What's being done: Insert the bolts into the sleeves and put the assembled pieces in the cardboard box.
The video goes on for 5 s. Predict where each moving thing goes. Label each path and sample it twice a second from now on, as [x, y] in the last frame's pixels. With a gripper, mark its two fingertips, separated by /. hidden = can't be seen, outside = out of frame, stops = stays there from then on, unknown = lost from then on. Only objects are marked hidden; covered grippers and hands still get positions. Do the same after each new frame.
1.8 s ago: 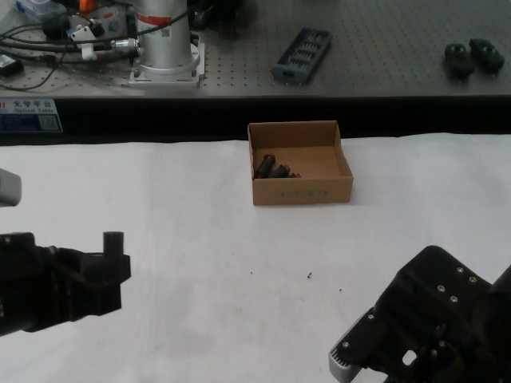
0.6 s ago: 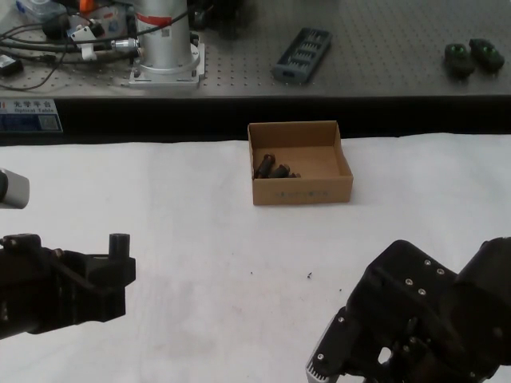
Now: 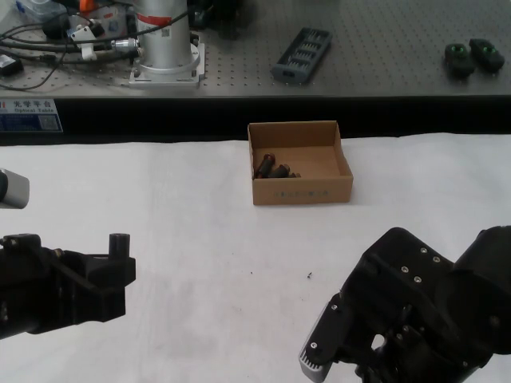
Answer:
black cylindrical sleeve: [119, 259] [119, 259] [134, 301] [150, 344] [187, 373] [215, 355] [235, 351] [254, 352] [269, 348] [275, 334] [278, 326]
copper-colored flange bolt: hidden hidden hidden [304, 372] [252, 302] [236, 280] [244, 267] [256, 254] [270, 245] [284, 246] [286, 258]
robot's left gripper: [111, 267]/[124, 268] [111, 267]/[124, 268] [111, 267]/[124, 268] [143, 356]/[154, 358] outside [213, 367]/[224, 373] [220, 347]/[231, 354] [239, 372]/[251, 381] [269, 357]/[281, 367] [271, 347]/[283, 356] [274, 338]/[285, 347]
robot's right gripper: outside outside outside [293, 362]/[296, 358] [237, 283]/[241, 279] [226, 274]/[229, 271] [237, 249]/[240, 247] [242, 254]/[245, 252] [254, 245]/[256, 243] [278, 232]/[280, 231] [281, 249]/[283, 248]

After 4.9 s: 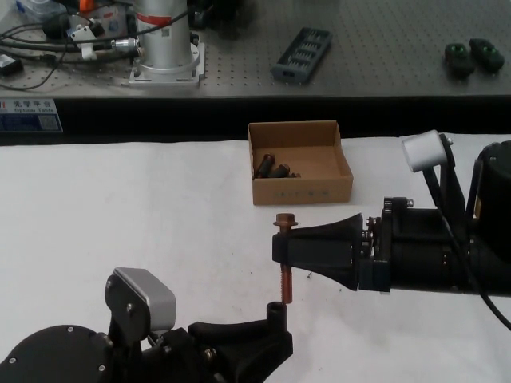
black cylindrical sleeve: [277, 326] [281, 328] [286, 330] [286, 333] [288, 335] [292, 336] [292, 331] [295, 328] [297, 329] [285, 323] [279, 275]
copper-colored flange bolt: [286, 258] [286, 260] [286, 262] [285, 265] [286, 268] [289, 274] [291, 283] [292, 289] [295, 298] [284, 306] [279, 276]
robot's left gripper: [271, 334]/[283, 343] [277, 340]/[288, 350] [283, 343]/[294, 353] [282, 344]/[292, 353] [283, 346]/[293, 355] [288, 346]/[298, 354] [286, 341]/[296, 348] [290, 343]/[300, 348] [292, 342]/[302, 347] [283, 345]/[294, 354] [280, 272]/[292, 280]
robot's right gripper: [281, 249]/[283, 248] [281, 250]/[282, 249] [281, 251]/[282, 250] [280, 253]/[282, 252] [280, 256]/[281, 255] [284, 275]/[286, 274] [285, 273]/[286, 272] [285, 276]/[286, 275] [285, 287]/[286, 286] [286, 313]/[289, 304] [337, 248]/[345, 248]

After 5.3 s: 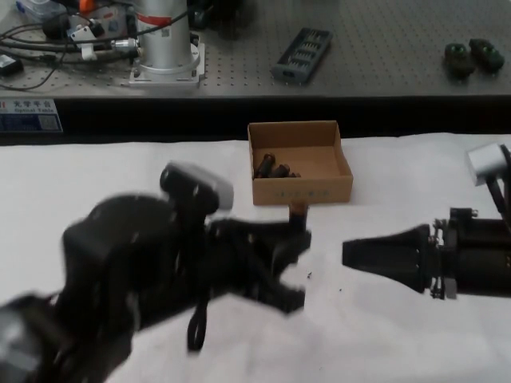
black cylindrical sleeve: [297, 230] [270, 162] [277, 156] [283, 149] [285, 141] [289, 131] [291, 140] [290, 150] [289, 157] [289, 165] [290, 174]
copper-colored flange bolt: [296, 231] [270, 164] [277, 157] [283, 151] [285, 143] [289, 132] [291, 142] [290, 152] [289, 158] [289, 166] [290, 175]
robot's left gripper: [287, 242]/[299, 248] [268, 170]/[279, 174] [281, 173]/[291, 177] [279, 154]/[289, 158] [277, 153]/[287, 157] [286, 136]/[295, 139] [288, 145]/[297, 149] [287, 151]/[296, 155] [285, 148]/[293, 153] [280, 164]/[289, 169] [279, 160]/[301, 170]
robot's right gripper: [355, 262]/[360, 261] [388, 306]/[390, 305] [407, 343]/[408, 342] [390, 378]/[395, 373] outside outside outside outside outside outside outside

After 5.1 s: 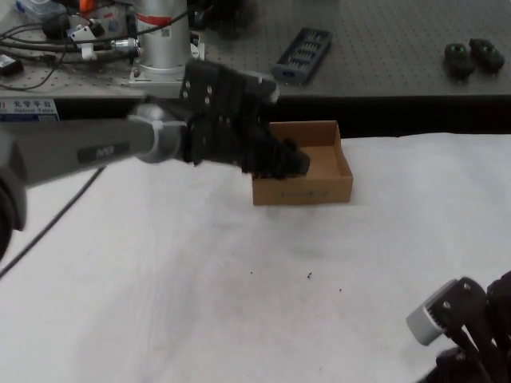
robot's left gripper: [283, 157]/[305, 166] [282, 116]/[303, 123] [217, 158]/[242, 169] [169, 205]/[196, 218] [170, 293]/[196, 308] [177, 325]/[179, 327] [116, 306]/[119, 306] [134, 315]/[137, 316] [139, 317]/[141, 319] stops
robot's right gripper: outside [364, 279]/[370, 275] [384, 207]/[390, 204] [386, 241]/[392, 237] [414, 253]/[421, 249] [450, 242]/[453, 240] [507, 265]/outside outside stops

